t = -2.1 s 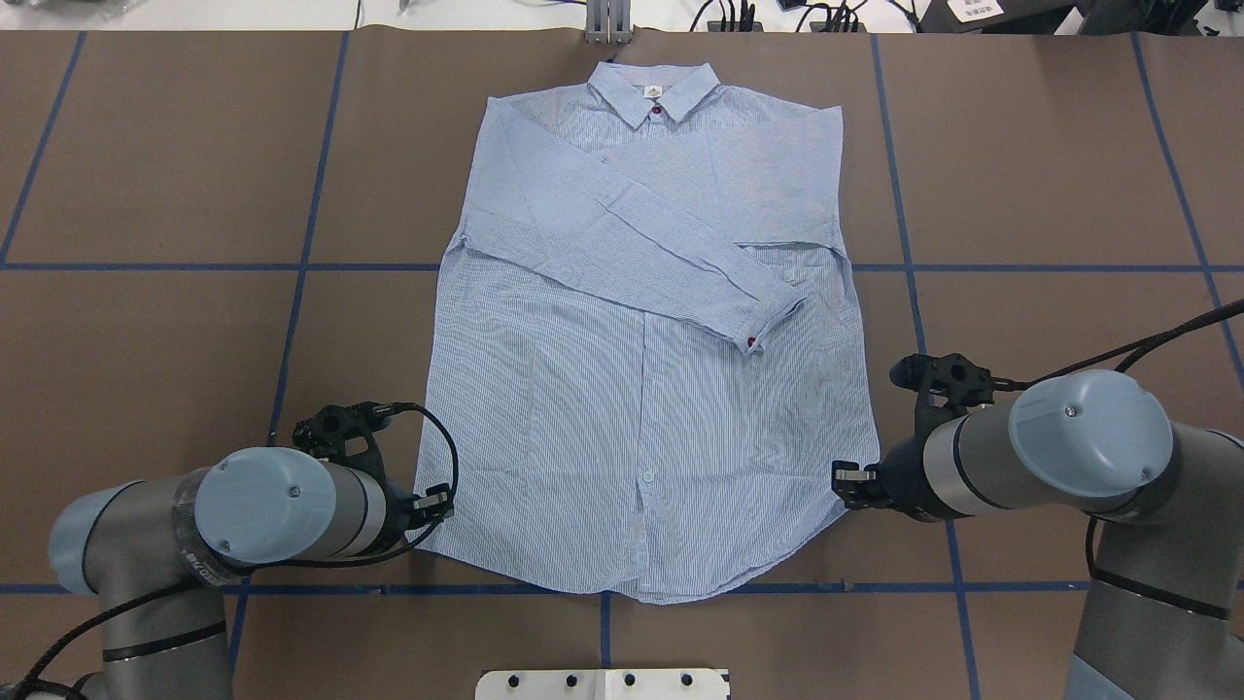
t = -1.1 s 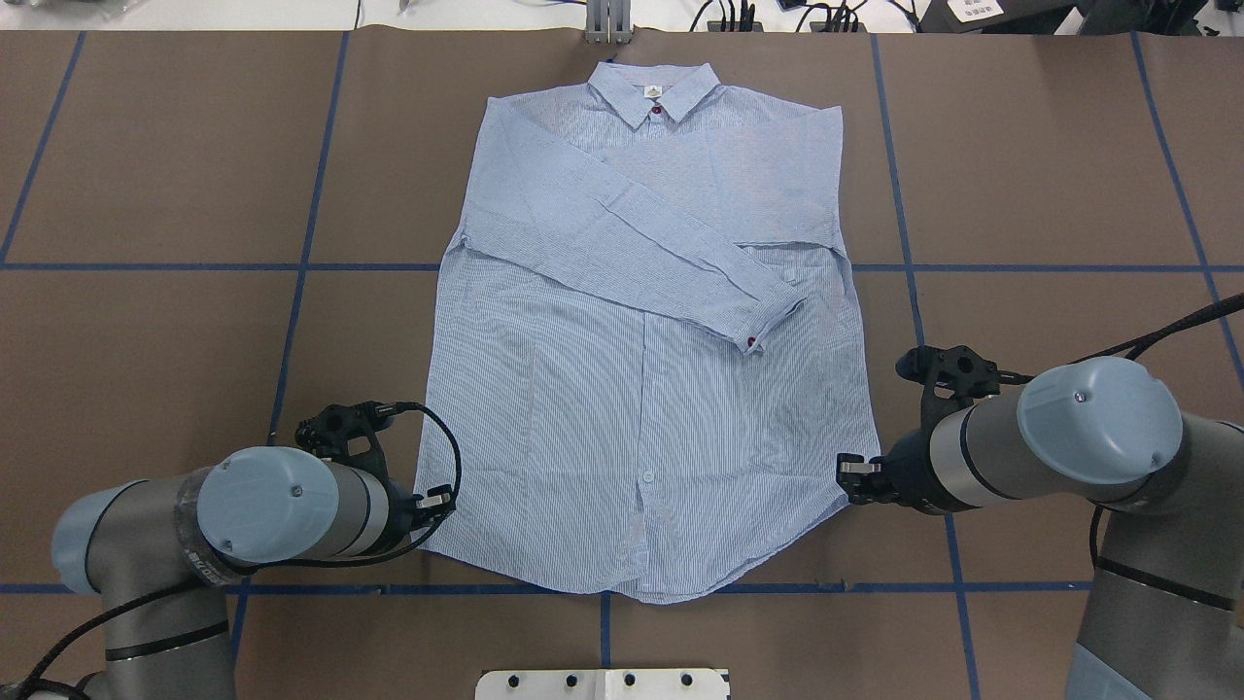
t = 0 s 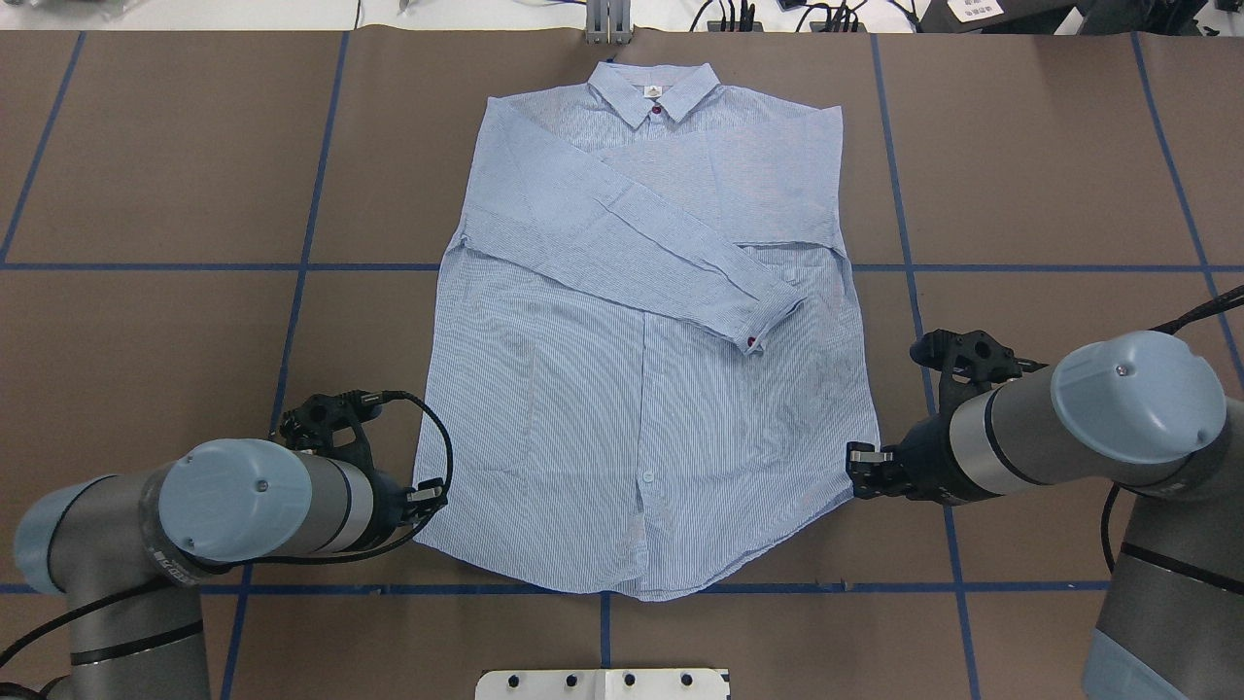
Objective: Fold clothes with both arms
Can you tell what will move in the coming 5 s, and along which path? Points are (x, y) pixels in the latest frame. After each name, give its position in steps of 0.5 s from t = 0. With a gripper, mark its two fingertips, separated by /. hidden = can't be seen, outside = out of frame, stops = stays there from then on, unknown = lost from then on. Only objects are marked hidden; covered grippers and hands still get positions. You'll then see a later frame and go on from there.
light blue striped shirt: (649, 340) (642, 361) (633, 404) (626, 431) (624, 430) (623, 413) (622, 396) (622, 372) (620, 320) (618, 269) (619, 262)
robot's left gripper: (419, 512)/(420, 512) (414, 528)/(415, 527) (408, 599)/(409, 599) (376, 645)/(377, 644) (378, 644)/(379, 644) (381, 603)/(382, 603) (384, 580)/(385, 580) (393, 468)/(395, 467) (378, 303)/(379, 303) (366, 187)/(367, 187) (394, 157)/(395, 157)
robot's right gripper: (857, 488)/(858, 488) (855, 514)/(856, 514) (865, 556)/(866, 556) (876, 572)/(877, 573) (883, 537)/(884, 537) (887, 511)/(888, 511) (887, 499)/(888, 499) (860, 385)/(861, 385) (845, 231)/(846, 232) (815, 119)/(816, 120) (783, 89)/(784, 89)

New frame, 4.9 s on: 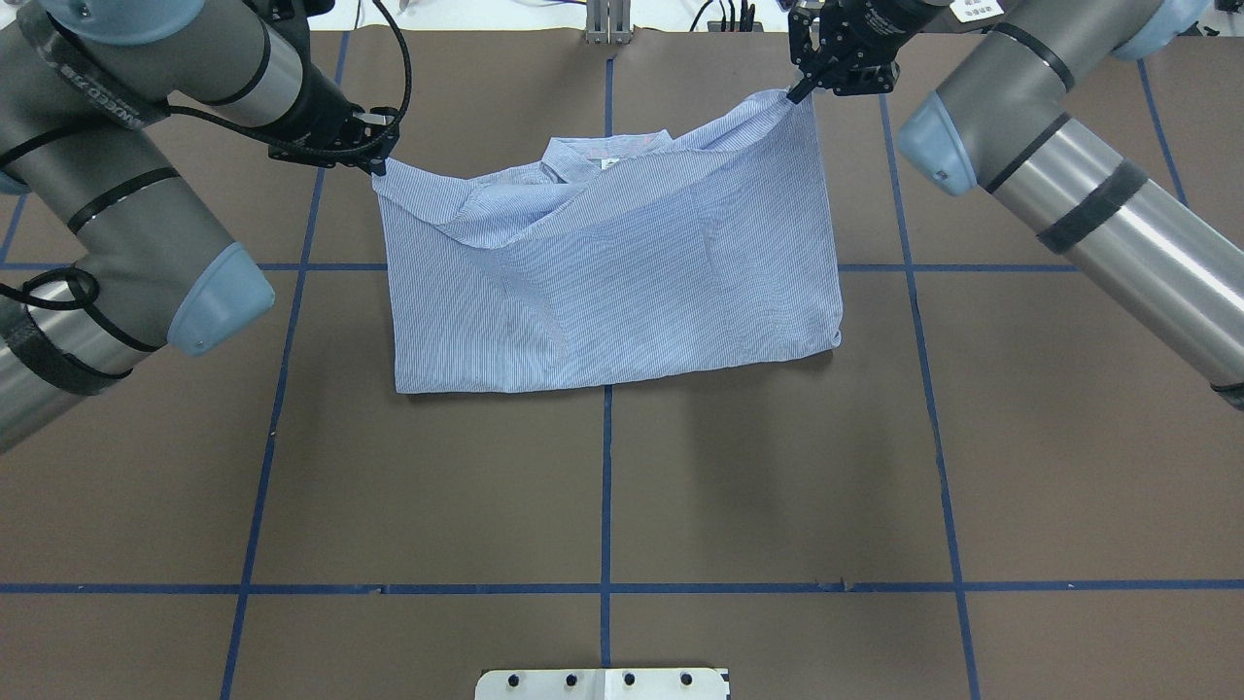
robot's left gripper: (392, 159)/(393, 158) (401, 158)/(402, 158) (410, 155)/(411, 155) (404, 160)/(405, 159) (407, 157)/(408, 157) (389, 154)/(420, 150) (346, 138)/(412, 128) (342, 132)/(409, 122) stops
robot's right gripper: (783, 89)/(784, 89) (797, 95)/(798, 95) (804, 114)/(804, 114) (824, 143)/(825, 143) (827, 153)/(828, 153) (811, 144)/(836, 159) (789, 162)/(848, 195) (797, 252)/(859, 280) (811, 299)/(871, 322) (810, 315)/(849, 330) (823, 321)/(824, 321)

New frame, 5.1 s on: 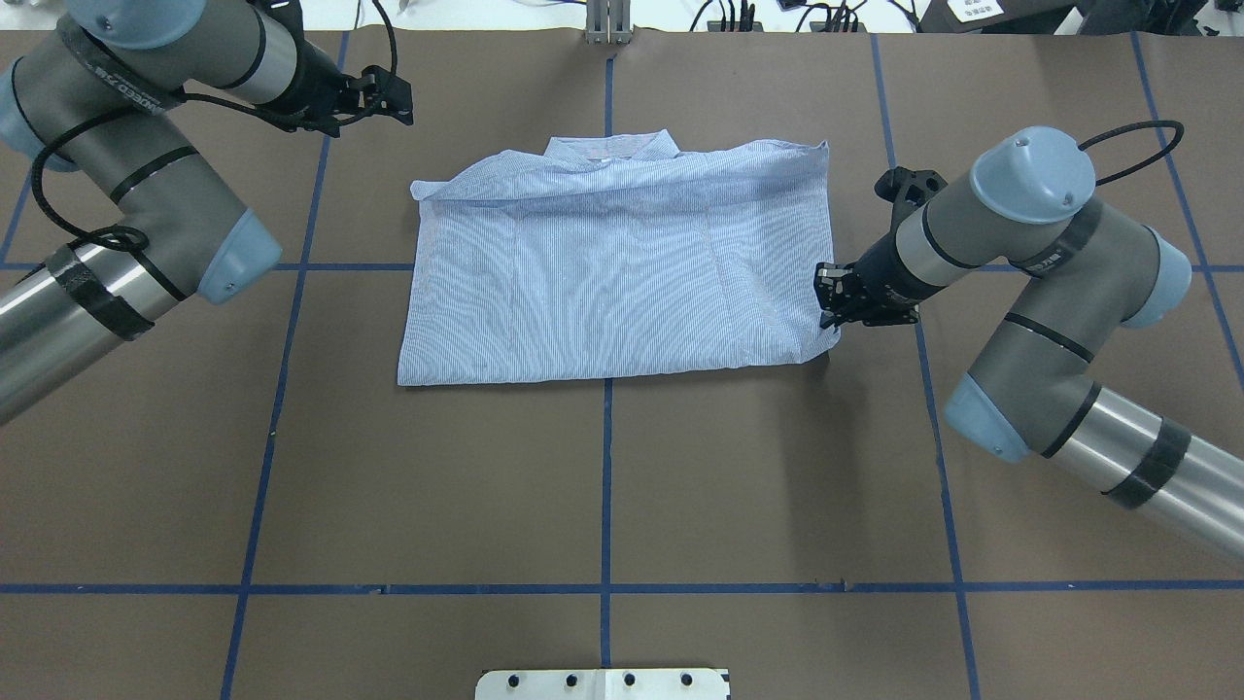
light blue striped shirt: (624, 262) (664, 301) (732, 383) (776, 448) (787, 472) stops
robot's left gripper: (341, 129)/(408, 118) (339, 125)/(406, 114) (338, 125)/(405, 114) (330, 132)/(397, 121) (333, 148)/(400, 138) (425, 297)/(490, 275) (495, 415)/(558, 386) (501, 434)/(562, 406) (493, 437)/(551, 412) (497, 443)/(552, 419) (502, 456)/(557, 433)
robot's right gripper: (827, 324)/(827, 324) (876, 394)/(877, 395) (917, 529)/(918, 529) (971, 649)/(972, 649) (918, 598)/(955, 607) (832, 401)/(900, 427) (825, 307)/(890, 337) (826, 292)/(892, 323) stops

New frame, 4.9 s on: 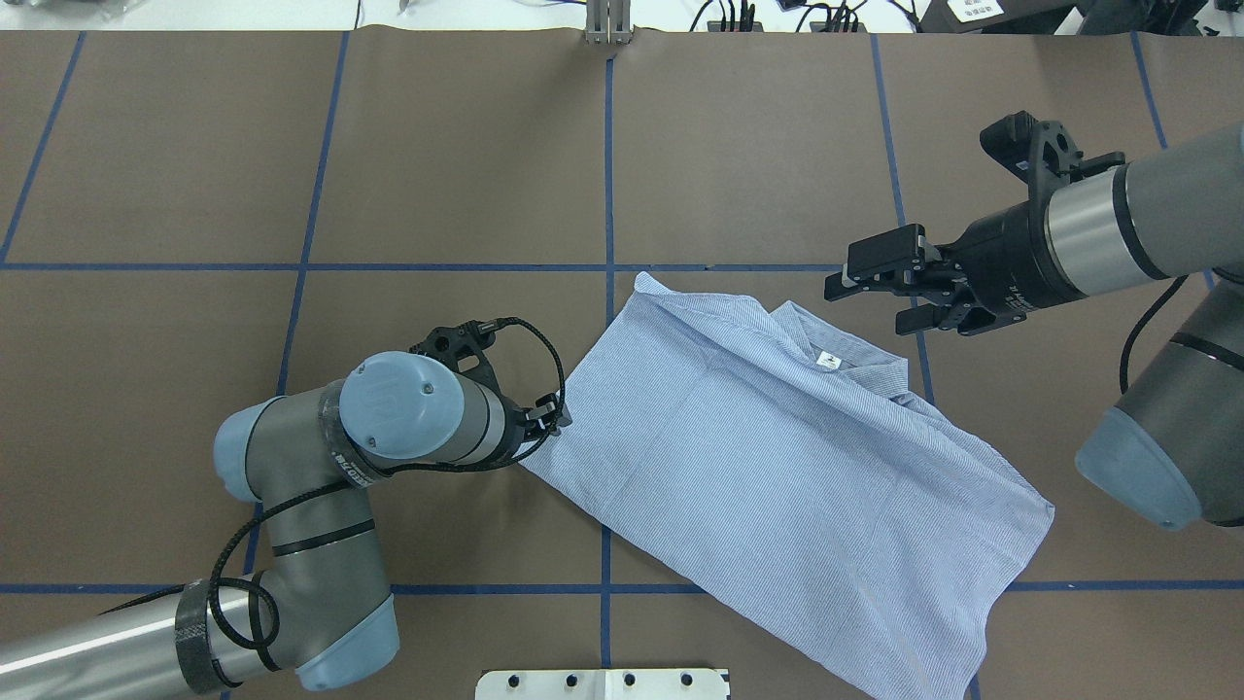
light blue striped shirt: (791, 478) (791, 478) (791, 478) (791, 478) (770, 468) (712, 433) (685, 390) (664, 351) stops
robot's left gripper: (501, 454)/(556, 431) (509, 466)/(559, 446) (521, 465)/(555, 451) (541, 457)/(541, 457) (514, 403)/(514, 403) (499, 286)/(499, 286) (526, 205)/(526, 205) (537, 153)/(537, 153) (550, 139)/(552, 139) (520, 135)/(559, 128) (414, 187)/(474, 177)
robot's right gripper: (827, 291)/(893, 323) (829, 292)/(894, 323) (829, 292)/(894, 323) (829, 291)/(895, 323) (831, 289)/(897, 321) (833, 286)/(899, 318) (835, 282)/(900, 314) (835, 281)/(900, 313) (832, 276)/(897, 308) (798, 291)/(865, 319) (740, 318)/(817, 333)

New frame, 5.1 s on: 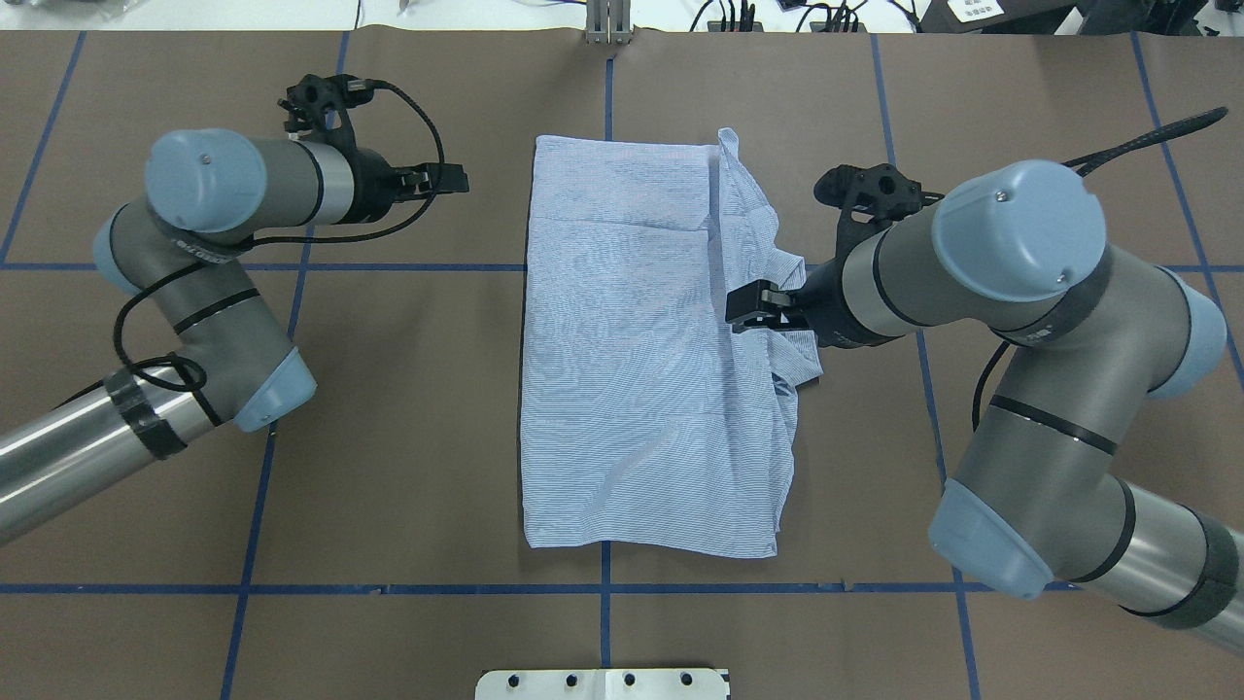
robot's left gripper: (403, 195)/(462, 186) (388, 220)/(455, 210) (397, 235)/(464, 225) (408, 247)/(476, 237) (429, 251)/(496, 241) (440, 247)/(508, 236) (478, 320)/(545, 305) (512, 420)/(578, 399) (510, 476)/(575, 450) (506, 512)/(573, 485) (511, 524)/(572, 499)
robot's right gripper: (738, 327)/(816, 339) (721, 376)/(797, 372) (723, 392)/(795, 382) (751, 395)/(822, 380) (812, 381)/(883, 359) (812, 369)/(885, 348) (790, 379)/(867, 362) (767, 382)/(848, 374) (747, 388)/(828, 382) stops

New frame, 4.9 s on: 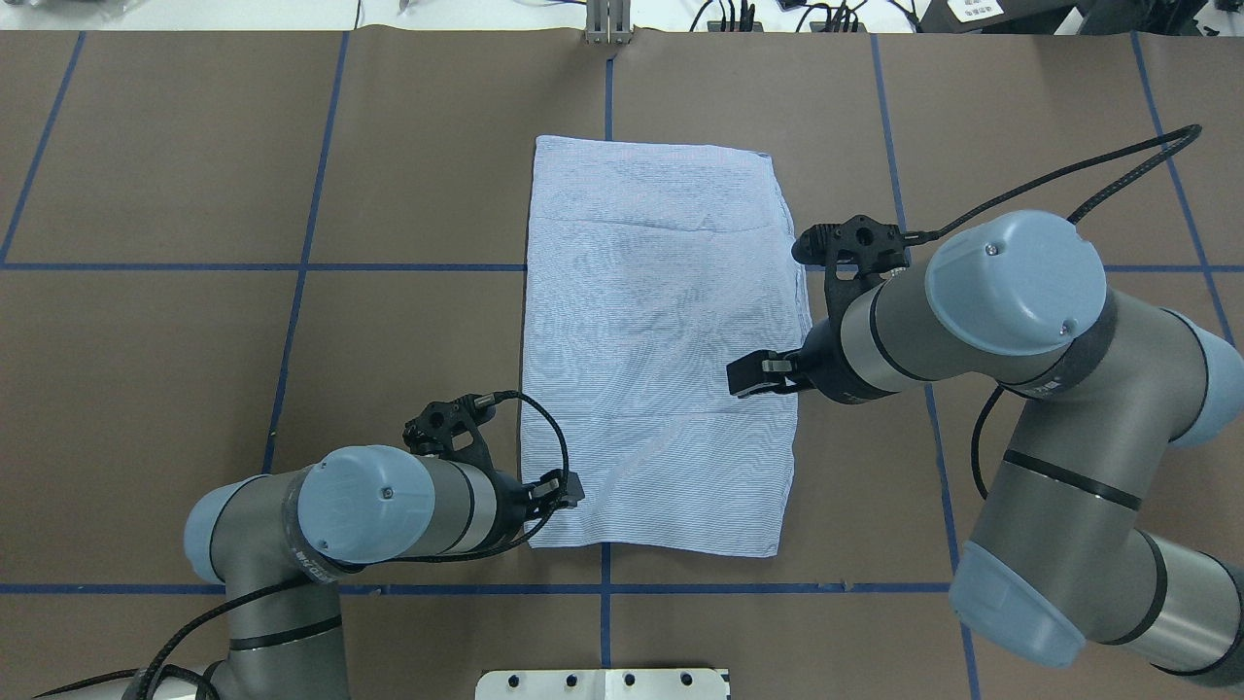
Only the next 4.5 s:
robot's left gripper: (511, 523)/(572, 498) (516, 537)/(573, 513) (524, 547)/(573, 528) (527, 547)/(570, 531) (539, 543)/(561, 534) (548, 533)/(549, 532) stops
robot's right gripper: (742, 388)/(823, 383) (744, 387)/(824, 382) (745, 388)/(824, 383) (745, 388)/(824, 383) (747, 389)/(827, 384) (748, 390)/(828, 386) (714, 434)/(794, 443) (694, 470)/(767, 500) (733, 468)/(797, 513) (730, 506)/(796, 551)

